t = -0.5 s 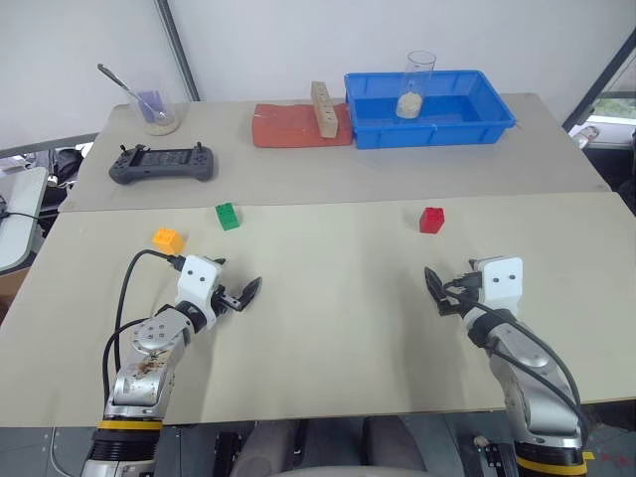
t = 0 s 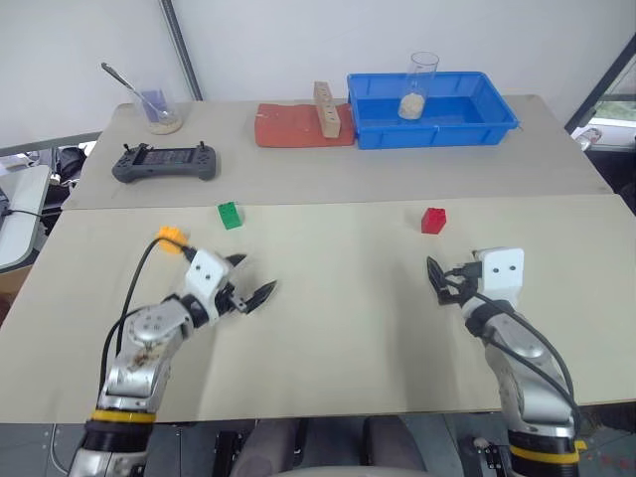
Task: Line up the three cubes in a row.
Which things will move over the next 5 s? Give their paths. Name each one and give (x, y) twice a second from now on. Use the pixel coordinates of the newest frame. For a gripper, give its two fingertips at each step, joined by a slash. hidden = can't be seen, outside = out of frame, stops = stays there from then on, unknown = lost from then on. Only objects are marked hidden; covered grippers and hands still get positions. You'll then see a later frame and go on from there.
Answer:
red cube: (433, 221) (426, 219) (418, 217) (395, 257) (366, 309) (412, 326) (418, 328) (422, 327) (423, 326) (421, 325) (418, 323)
green cube: (230, 216) (221, 218) (213, 220) (217, 218) (223, 217) (223, 217) (227, 216) (231, 214) stops
left gripper: (246, 255)/(277, 280) (275, 233)/(301, 266) (303, 210)/(324, 252) (295, 243)/(309, 290) (284, 284)/(291, 339) (301, 306)/(303, 367) (308, 310)/(309, 370) (253, 262)/(278, 290) (207, 222)/(250, 223) (215, 217)/(248, 217) (223, 213)/(246, 212)
right gripper: (428, 256)/(473, 251) (415, 235)/(454, 231) (402, 213)/(435, 210) (383, 263)/(398, 250) (355, 325)/(358, 298) (403, 342)/(403, 314) (421, 348)/(413, 304) (352, 267)/(365, 228) (297, 205)/(328, 170) (299, 201)/(332, 167) (302, 197)/(335, 164)

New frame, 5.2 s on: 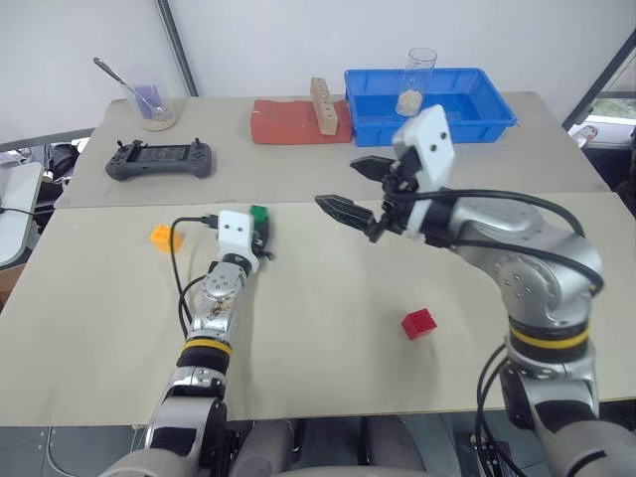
green cube: (258, 218) (300, 259) (341, 300) (364, 325) stops
yellow cube: (166, 238) (166, 239) (167, 239) (169, 238) (169, 238) (170, 238) (172, 237) (174, 237) (203, 244) (279, 291) (321, 331)
left gripper: (248, 216)/(268, 216) (294, 253)/(308, 262) (339, 291)/(349, 308) (353, 308)/(361, 332) (292, 276)/(310, 305) (224, 253)/(253, 278) (162, 251)/(202, 257) (160, 234)/(193, 243) (197, 238)/(219, 248) (279, 281)/(292, 303) (328, 318)/(333, 345)
right gripper: (315, 198)/(350, 164) (357, 260)/(378, 218) (398, 323)/(406, 273) (422, 357)/(423, 303) (416, 341)/(419, 290) (406, 323)/(412, 274) (390, 303)/(396, 252) (381, 294)/(386, 243) (385, 298)/(390, 247) (395, 319)/(401, 266) (397, 337)/(403, 282)

